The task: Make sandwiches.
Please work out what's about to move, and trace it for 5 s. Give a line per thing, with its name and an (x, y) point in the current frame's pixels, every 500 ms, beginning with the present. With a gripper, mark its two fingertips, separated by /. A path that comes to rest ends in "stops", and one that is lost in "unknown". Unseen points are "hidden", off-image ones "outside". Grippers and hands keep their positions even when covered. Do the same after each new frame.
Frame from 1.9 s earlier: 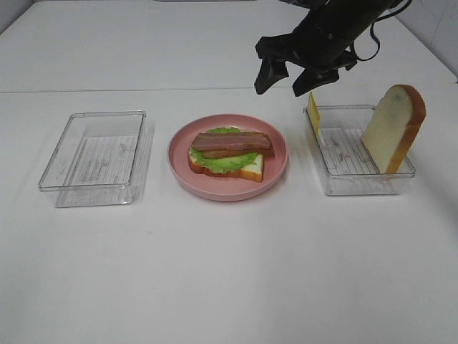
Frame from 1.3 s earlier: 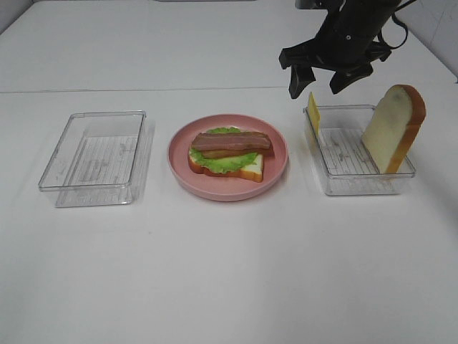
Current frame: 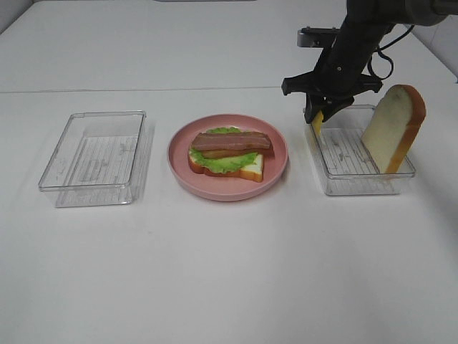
yellow cheese slice: (316, 119) (316, 119) (316, 119) (318, 121) (314, 121) (274, 117) (233, 113) (203, 113) (214, 129) (225, 138) (231, 140)
black robot gripper: (308, 123)/(323, 121) (308, 122)/(320, 118) (306, 123)/(325, 121) (312, 118)/(323, 116) (311, 113)/(315, 111) (271, 108)/(275, 108) (231, 103)/(235, 105) (202, 102)/(205, 106) (217, 119)/(220, 121) (223, 127)/(244, 133) (245, 113)/(282, 118)

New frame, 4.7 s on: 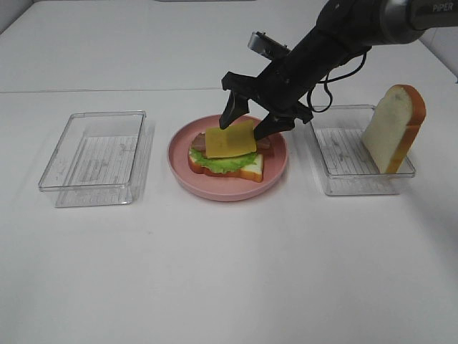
white bread slice: (394, 128) (394, 128) (394, 128) (394, 128) (394, 128) (394, 128) (393, 128) (386, 118) (371, 96) (307, 85) (237, 98)
black robot gripper: (223, 128)/(257, 138) (265, 100)/(304, 100) (308, 71)/(351, 62) (336, 77)/(379, 73) (365, 83)/(408, 85) (382, 95)/(425, 99) (383, 113)/(419, 110) (384, 109)/(409, 103) (373, 86)/(396, 82) (315, 73)/(337, 79) (245, 87)/(266, 95)

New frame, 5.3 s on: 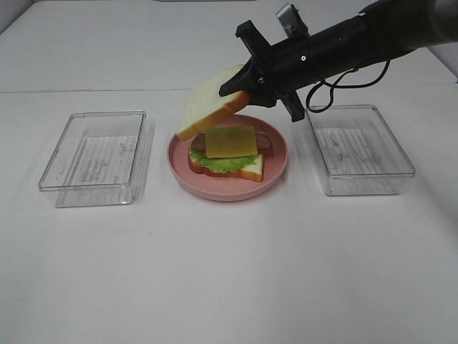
white bread slice: (213, 102) (220, 121) (221, 123) (226, 131) (230, 137) stops
black robot gripper: (220, 93)/(240, 102) (226, 113)/(245, 121) (227, 116)/(247, 123) (229, 125)/(260, 141) (247, 127)/(288, 142) (276, 119)/(321, 125) outside outside outside outside outside

